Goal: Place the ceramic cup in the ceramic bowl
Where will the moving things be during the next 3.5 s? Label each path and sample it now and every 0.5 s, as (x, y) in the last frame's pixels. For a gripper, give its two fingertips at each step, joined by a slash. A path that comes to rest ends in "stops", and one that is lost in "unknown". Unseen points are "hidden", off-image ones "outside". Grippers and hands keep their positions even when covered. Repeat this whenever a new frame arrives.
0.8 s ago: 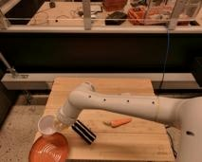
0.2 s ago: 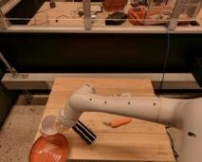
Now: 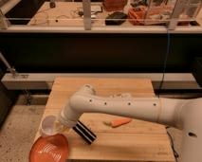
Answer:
white cup: (52, 126) (42, 125) (37, 131) (42, 138) (49, 142) (54, 142) (55, 142) (56, 141)
robot's right gripper: (57, 130)/(56, 130) (50, 127)/(49, 126) (46, 131)/(44, 131) (50, 138)/(48, 137) (60, 140)/(58, 140) (65, 141)/(58, 140) (73, 141)/(50, 136) (71, 138)/(46, 133)

